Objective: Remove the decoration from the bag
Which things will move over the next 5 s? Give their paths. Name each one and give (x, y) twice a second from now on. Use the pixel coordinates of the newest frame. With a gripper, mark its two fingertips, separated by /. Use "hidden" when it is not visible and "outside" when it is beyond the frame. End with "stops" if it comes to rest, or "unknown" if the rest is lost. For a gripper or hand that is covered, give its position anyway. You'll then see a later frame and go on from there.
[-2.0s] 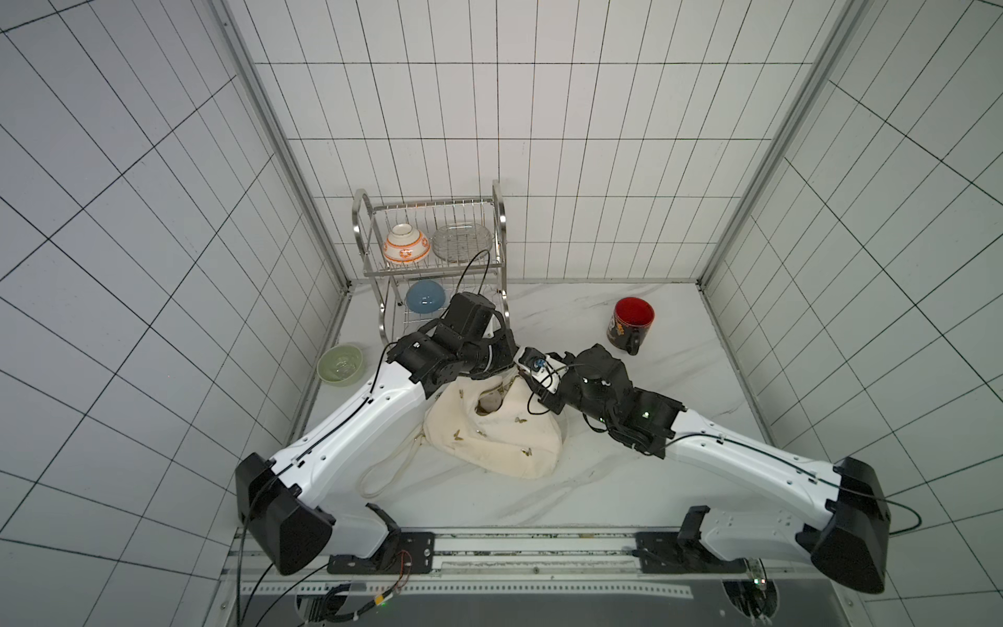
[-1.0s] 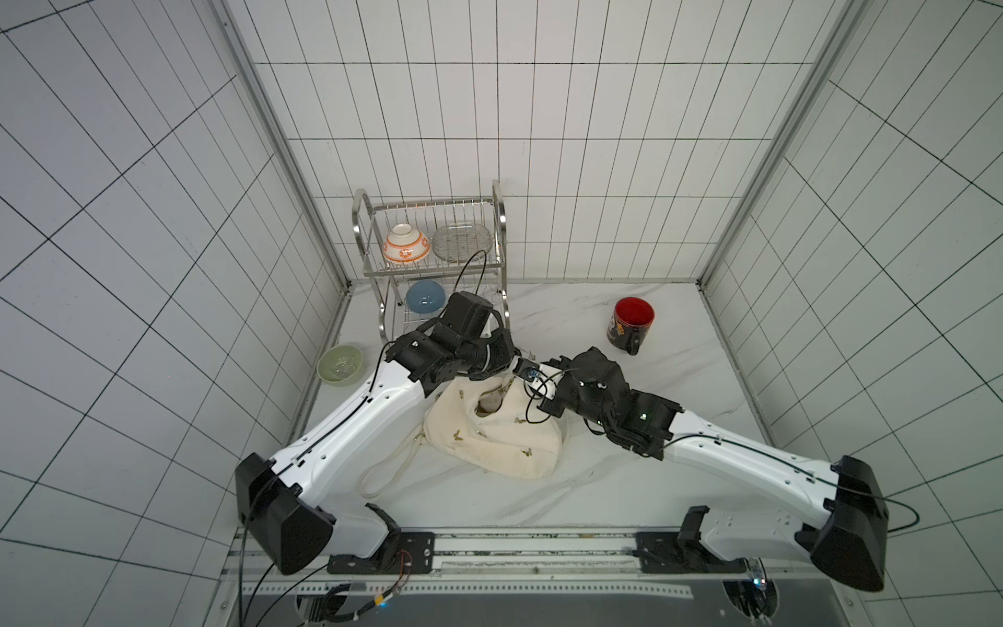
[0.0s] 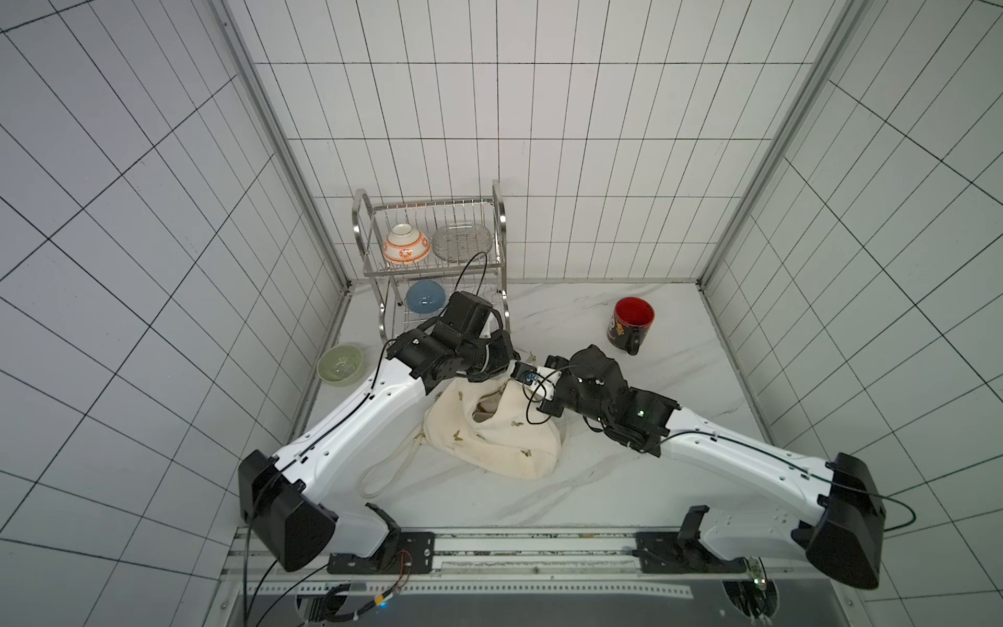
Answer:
cream handbag with straps: (494, 423) (494, 420) (494, 417) (496, 416) (497, 410) (499, 409) (502, 414) (510, 419) (518, 422) (516, 407) (522, 405)
blue and yellow plush keychain: hidden hidden hidden hidden hidden hidden hidden (554, 381) (556, 375) (546, 356) (549, 354)
robot's left gripper: (517, 360)/(518, 359) (519, 355)/(521, 354) (522, 350)/(523, 349) (529, 347)/(530, 347) (529, 340)/(530, 339) (531, 341)/(532, 340) (534, 346)/(535, 345) (542, 344)/(543, 344) (547, 341)/(548, 340) (540, 335)/(541, 334) (536, 328)/(537, 327)
robot's right gripper: (521, 373)/(521, 372) (521, 376)/(527, 365) (523, 368)/(530, 358) (531, 365)/(538, 356) (532, 350)/(536, 345) (535, 352)/(537, 349) (544, 360)/(544, 359) (551, 363)/(555, 358) (550, 369)/(558, 356) (553, 385)/(561, 369) (577, 375)/(588, 361)

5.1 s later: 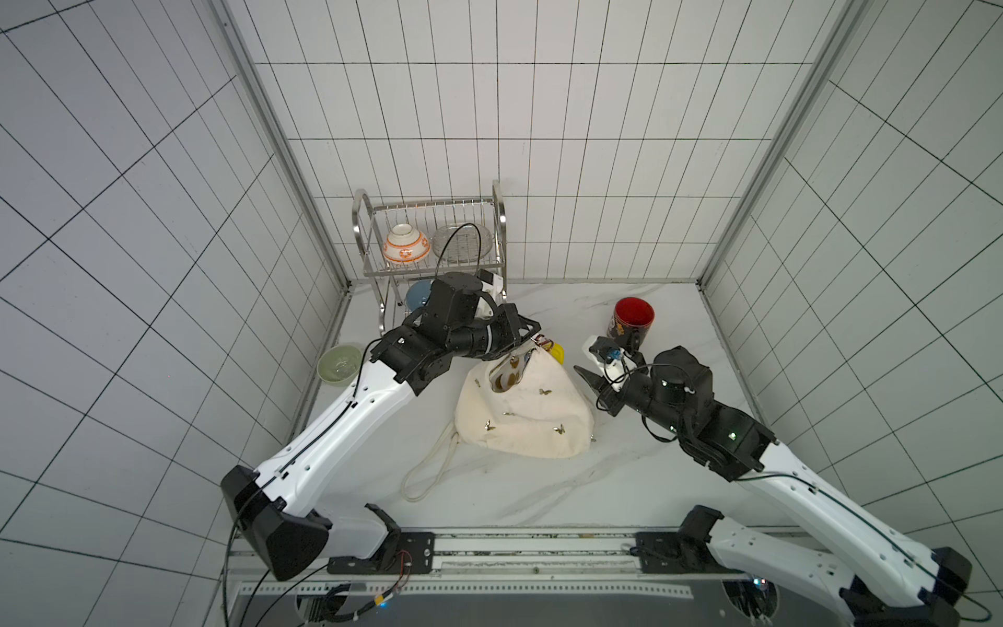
cream handbag with straps: (523, 406) (522, 402) (518, 398) (518, 402) (519, 403) (519, 406) (522, 416) (521, 427) (520, 436) stops
blue and yellow plush keychain: (550, 354) hidden (530, 353) hidden hidden hidden hidden hidden hidden hidden (559, 428)
brown and white plush keychain: (508, 375) (505, 374) (497, 372) (501, 374) (501, 375) (501, 378) (508, 386) (512, 395) (515, 403) hidden hidden
robot's left gripper: (536, 328)/(537, 327) (537, 328)/(538, 328) (537, 328)/(538, 327) (538, 329)/(540, 328) (538, 329)/(539, 328) (538, 331)/(539, 330) (541, 343)/(542, 342) (540, 350)/(541, 350) (543, 360)/(545, 360) (546, 366)/(548, 366) (551, 382)/(553, 383)
robot's right gripper: (574, 368)/(586, 353) (543, 354)/(554, 338) (539, 344)/(551, 329) (537, 343)/(545, 333) (538, 343)/(543, 336) (541, 345)/(544, 341) (547, 361)/(549, 357) (548, 378)/(548, 375) (548, 386)/(548, 383) (547, 389)/(547, 386) (554, 398)/(553, 395)

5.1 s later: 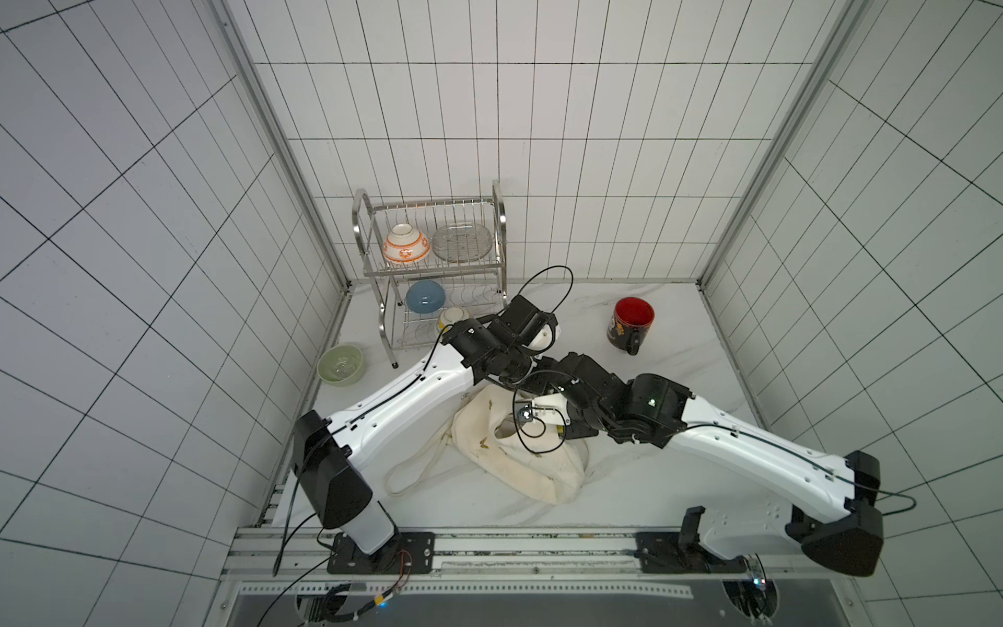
blue and yellow plush keychain: (559, 428) (559, 433) hidden hidden hidden hidden (558, 409) (577, 410) (586, 413) stops
robot's left gripper: (552, 386)/(554, 387) (555, 401)/(557, 401) (555, 395)/(559, 395) (555, 387)/(559, 387) (557, 392)/(561, 392) (556, 394)/(557, 394) (525, 359)/(535, 355) (507, 413)/(526, 420) (514, 412)/(531, 429) (545, 395)/(562, 418) (560, 408)/(572, 424)
robot's right gripper: (554, 401)/(554, 399) (558, 413)/(558, 410) (550, 407)/(550, 405) (555, 408)/(556, 405) (549, 407)/(550, 404) (545, 401)/(546, 399) (549, 389)/(550, 387) (576, 389)/(578, 387) (584, 398)/(593, 391) (579, 393)/(589, 386) (576, 404)/(586, 397)

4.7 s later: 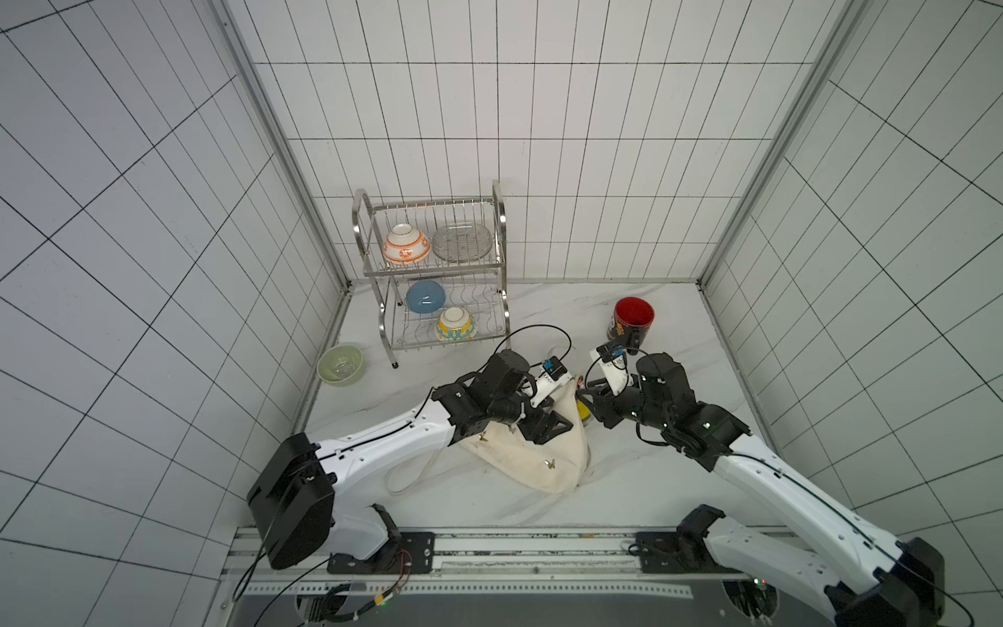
cream handbag with straps: (531, 436) (534, 437) (538, 433) (538, 428) (543, 429) (544, 433) (548, 406) (546, 384) (523, 417) (524, 425) (522, 431)
blue and yellow plush keychain: (583, 411) (590, 422) (617, 428) (635, 428) (636, 428) (636, 428) (637, 427) (638, 426) hidden (638, 426) (638, 426)
brown and white plush keychain: hidden (506, 373) (506, 373) (504, 371) (503, 371) (503, 371) (524, 354) (547, 334) hidden (539, 383) (542, 389)
robot's left gripper: (553, 403)/(570, 426) (565, 414)/(571, 421) (570, 416)/(571, 417) (565, 404)/(566, 406) (570, 407)/(572, 409) (574, 404)/(581, 412) (542, 376)/(562, 394) (443, 321)/(470, 323) (445, 379)/(474, 367) (481, 382)/(512, 386) (502, 412)/(529, 429)
robot's right gripper: (577, 393)/(587, 386) (575, 404)/(586, 397) (582, 389)/(596, 382) (598, 379)/(616, 380) (577, 380)/(592, 387) (568, 385)/(571, 387) (569, 352)/(570, 352) (540, 343)/(541, 340) (502, 431)/(502, 428) (480, 453)/(480, 450) (476, 461)/(475, 457)

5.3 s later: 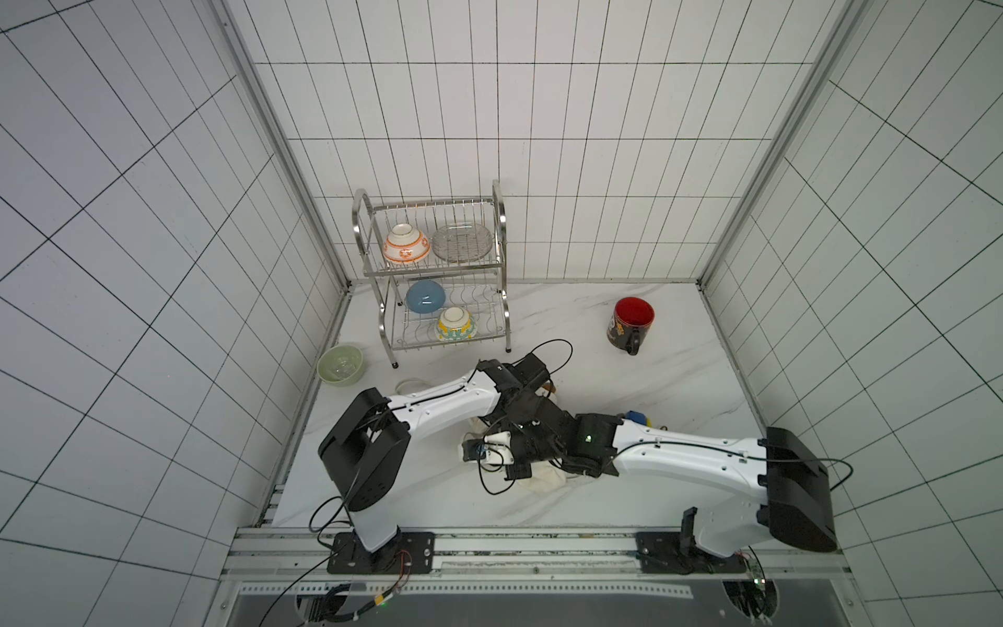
cream handbag with straps: (522, 433) (519, 431) (508, 420) (510, 407) (511, 413) (512, 420) (516, 420) (512, 420) (519, 433) stops
brown and white plush keychain: (544, 392) (544, 390) (533, 376) (527, 371) (531, 392) (534, 406) (541, 404) (542, 403) (545, 409) stops
robot's left gripper: (499, 420)/(517, 436) (502, 431)/(503, 432) (489, 383)/(490, 384) (491, 366)/(492, 367) (499, 359)/(500, 359) (515, 365)/(515, 366) (523, 367)/(524, 367) (516, 361)/(525, 369) (507, 355)/(525, 376) (501, 373)/(521, 395) (504, 371)/(524, 390)
robot's right gripper: (476, 459)/(475, 455) (476, 457)/(476, 454) (480, 463)/(480, 439) (566, 407)/(578, 381) (585, 390)/(602, 366) (548, 389)/(554, 368) (537, 390)/(540, 375) (538, 384)/(539, 381) (540, 390)/(542, 386) (538, 395)/(539, 392) (536, 398)/(537, 395)

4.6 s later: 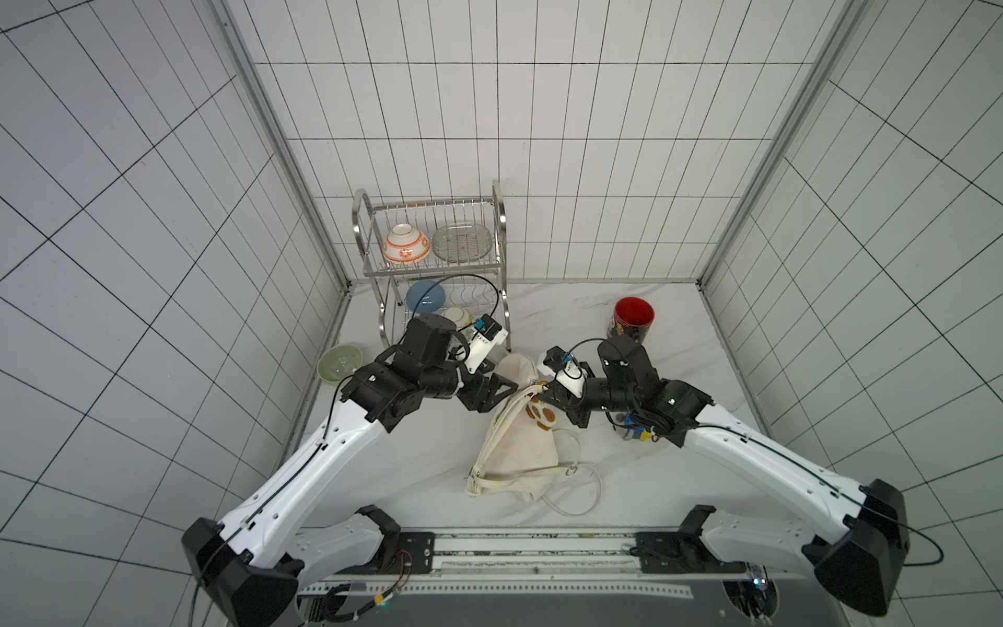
cream handbag with straps: (519, 433) (519, 433) (521, 433) (519, 432) (519, 430) (523, 410) (522, 388) (516, 393) (517, 392) stops
brown and white plush keychain: (541, 414) (541, 415) (541, 416) (535, 412) (529, 399) (533, 383) (538, 373) (536, 379) (542, 379) stops
robot's left gripper: (494, 367)/(515, 387) (507, 377)/(526, 396) (514, 390)/(527, 404) (525, 392)/(526, 394) (516, 371)/(517, 372) (521, 339)/(521, 341) (518, 331)/(519, 332) (526, 329)/(527, 331) (533, 332)/(534, 333) (540, 330)/(542, 330) (554, 333)/(555, 334)
robot's right gripper: (537, 396)/(538, 393) (536, 398)/(537, 395) (536, 396)/(538, 393) (535, 401)/(538, 390) (532, 406)/(536, 393) (529, 408)/(532, 395) (576, 349)/(585, 335) (550, 357)/(558, 343) (551, 352)/(566, 335) (550, 361)/(566, 346) (548, 356)/(565, 345)

